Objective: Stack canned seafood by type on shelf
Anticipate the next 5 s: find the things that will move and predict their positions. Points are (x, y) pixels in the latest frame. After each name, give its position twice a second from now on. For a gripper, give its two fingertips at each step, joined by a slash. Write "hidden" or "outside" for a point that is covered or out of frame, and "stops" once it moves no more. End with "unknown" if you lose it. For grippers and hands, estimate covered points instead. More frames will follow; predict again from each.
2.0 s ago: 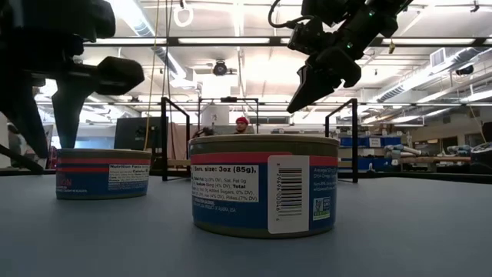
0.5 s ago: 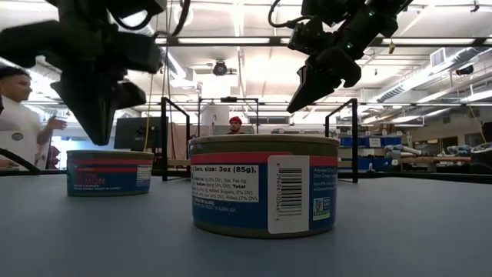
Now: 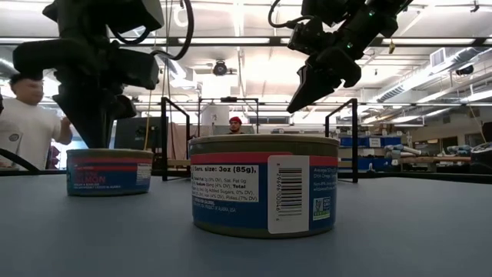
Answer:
blue and pink salmon can: (109, 172) (102, 152) (105, 165) (107, 173) (107, 173) (107, 173) (107, 170) (107, 164) (107, 157) (95, 163) (81, 172)
robot's left gripper: (101, 160)/(99, 159) (103, 164)/(103, 164) (108, 163)/(108, 163) (117, 177)/(117, 177) (130, 141)/(128, 141) (90, 119)/(70, 117) (87, 155)/(66, 158) (76, 166)/(64, 169) (89, 130)/(88, 130) (124, 97)/(124, 97) (114, 125)/(110, 124)
robot's right gripper: (289, 111)/(289, 111) (289, 111)/(289, 111) (290, 112)/(290, 112) (284, 99)/(283, 100) (271, 74)/(270, 75) (273, 70)/(271, 72) stops

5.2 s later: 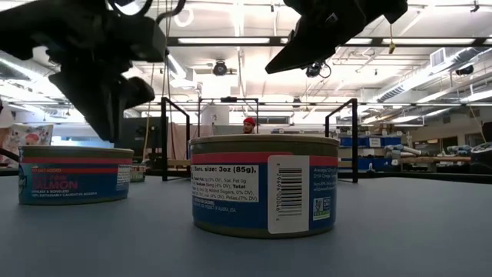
blue and pink salmon can: (75, 175) (85, 175) (98, 174) (115, 173) (129, 159) (137, 157) (138, 157) (138, 157) (134, 157) (135, 158) (139, 158)
robot's left gripper: (115, 141)/(109, 139) (113, 156)/(108, 154) (123, 157)/(123, 157) (132, 158)/(132, 158) (135, 167)/(135, 167) (132, 174)/(132, 174) (122, 134)/(121, 133) (128, 122)/(130, 110) (128, 143)/(134, 132) (127, 139)/(132, 133) (130, 134)/(140, 128)
robot's right gripper: (269, 69)/(268, 71) (269, 68)/(267, 70) (269, 68)/(267, 70) (269, 69)/(267, 70) (271, 71)/(269, 73) (271, 71)/(269, 73) (270, 75)/(269, 77) (272, 78)/(270, 80) stops

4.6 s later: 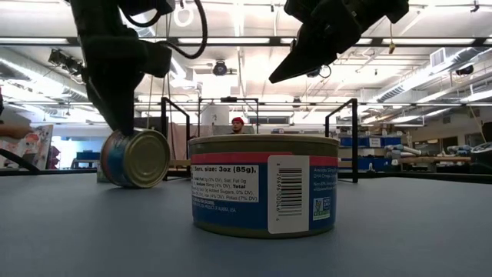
blue and pink salmon can: (135, 158) (140, 158) (140, 158) (141, 158) (147, 158) (145, 158) (143, 158) (146, 158) (148, 158) (149, 157) (160, 146)
robot's left gripper: (124, 140)/(129, 135) (127, 134)/(142, 128) (130, 142)/(150, 139) (131, 139)/(146, 138) (136, 135)/(143, 135) (135, 136)/(144, 135) (133, 144)/(148, 146) (143, 137)/(154, 139) (141, 140)/(151, 142) (144, 139)/(153, 141) (164, 120)/(170, 122)

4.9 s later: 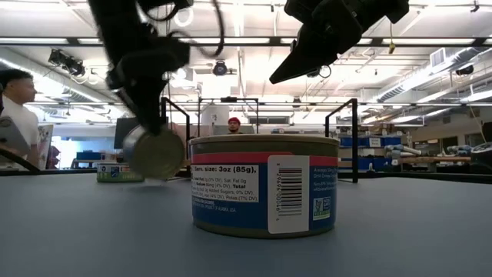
blue and pink salmon can: (154, 152) (185, 122) (216, 92) (209, 135) stops
robot's left gripper: (152, 132)/(158, 134) (200, 79)/(204, 83) (214, 77)/(215, 87) (209, 119)/(207, 130) (211, 120)/(208, 134) (211, 123)/(206, 136) (216, 114)/(212, 127) (243, 87)/(244, 88) (251, 74)/(251, 74) (245, 70)/(245, 70) (229, 62)/(229, 62)
robot's right gripper: (273, 79)/(272, 81) (280, 87)/(278, 88) (278, 96)/(277, 97) (283, 106)/(283, 106) (284, 105)/(283, 106) (284, 105)/(283, 106) (285, 107)/(284, 107) (280, 98)/(280, 98) (288, 101)/(288, 102) (297, 92)/(296, 92) (270, 122)/(269, 122)

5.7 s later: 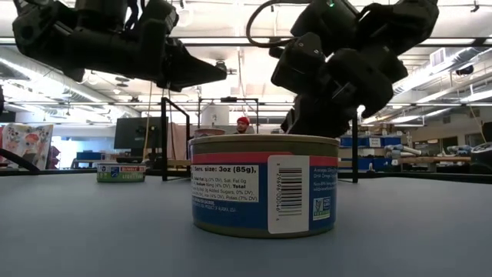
robot's left gripper: (226, 75)/(226, 75) (226, 76)/(227, 76) (224, 90)/(224, 90) (233, 105)/(233, 105) (235, 111)/(235, 111) stops
robot's right gripper: (277, 169)/(277, 169) (284, 166)/(284, 166) (286, 160)/(286, 160) (301, 152)/(294, 152) (309, 172)/(302, 168) (304, 169)/(304, 169) (295, 156)/(295, 156) (275, 128)/(275, 129) (273, 117)/(273, 118) (280, 127)/(280, 128) (278, 132)/(280, 138)

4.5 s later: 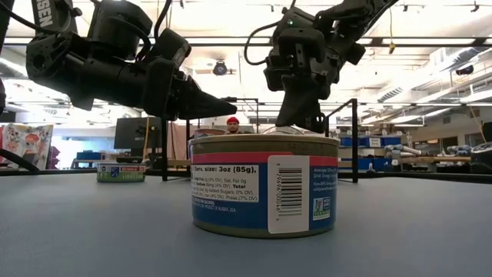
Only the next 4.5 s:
silver seafood can: (282, 153) (279, 157) (279, 157) (279, 157) (279, 157) (279, 153) (276, 129) (288, 111) (295, 128) (300, 134)
robot's right gripper: (280, 127)/(280, 128) (278, 132)/(280, 138) (273, 111)/(279, 120) (280, 121)/(287, 125) (284, 139)/(288, 140) (286, 141)/(286, 140) (280, 116)/(280, 114) (292, 104)/(294, 96) (299, 126)/(299, 117) (300, 134)/(300, 122)

